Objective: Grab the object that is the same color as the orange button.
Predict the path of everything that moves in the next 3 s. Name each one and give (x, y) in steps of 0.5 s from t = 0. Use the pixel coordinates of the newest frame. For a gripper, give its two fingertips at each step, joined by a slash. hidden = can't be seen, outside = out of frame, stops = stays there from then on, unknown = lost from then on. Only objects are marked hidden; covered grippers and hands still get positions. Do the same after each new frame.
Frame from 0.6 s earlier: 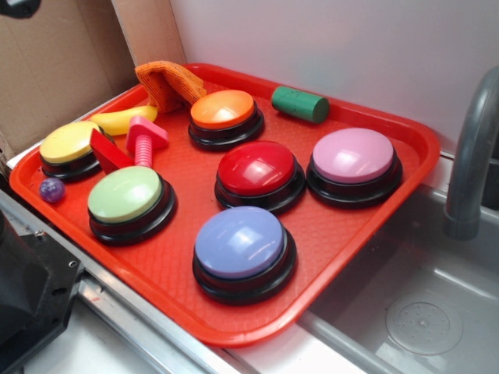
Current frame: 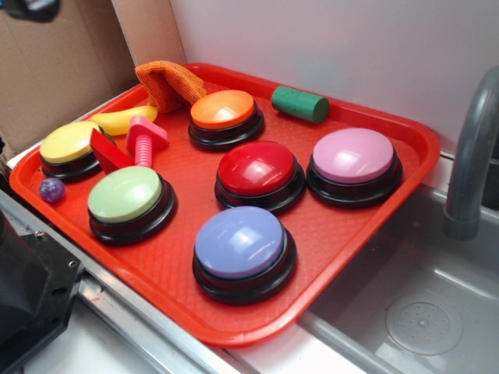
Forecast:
orange cloth: (167, 84) (167, 84) (167, 84) (166, 88) (165, 92) (162, 85) (150, 69)
robot's right gripper: outside/(36, 4) outside (112, 21)/(170, 7) (134, 74)/(184, 60) (147, 98)/(188, 87) (152, 72)/(174, 68) (143, 49)/(161, 49)

